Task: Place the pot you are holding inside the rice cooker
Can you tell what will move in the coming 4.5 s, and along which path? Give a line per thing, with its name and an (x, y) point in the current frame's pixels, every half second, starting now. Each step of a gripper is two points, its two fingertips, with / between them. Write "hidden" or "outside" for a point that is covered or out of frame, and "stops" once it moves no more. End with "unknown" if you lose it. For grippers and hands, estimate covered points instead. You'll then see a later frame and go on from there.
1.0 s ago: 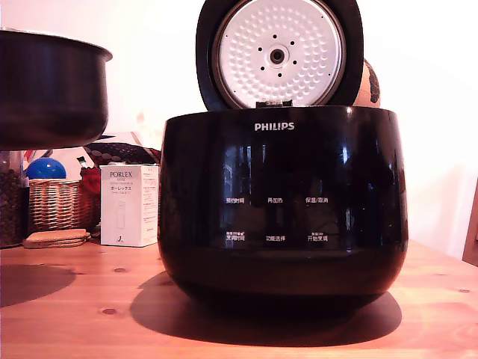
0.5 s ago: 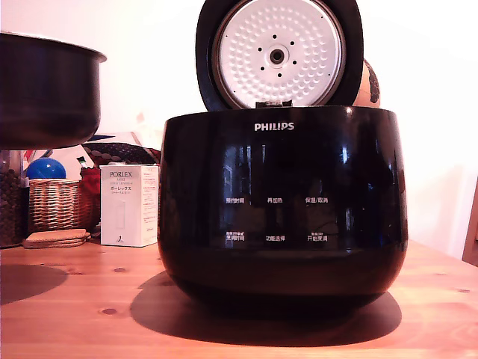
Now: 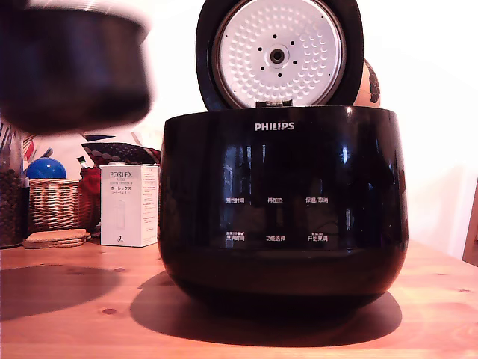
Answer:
black inner pot: (67, 66) (160, 28) (263, 28) (268, 66) (273, 102) (276, 127) (277, 136) (279, 140) (279, 158) (279, 162)
black robot gripper: outside (78, 19)/(87, 13) (178, 23)/(186, 16) (226, 52)/(233, 45) (249, 82)/(255, 75) (249, 106)/(256, 99) (251, 114)/(257, 107) (257, 110)/(268, 106) (263, 64)/(273, 62) (240, 43)/(246, 41)

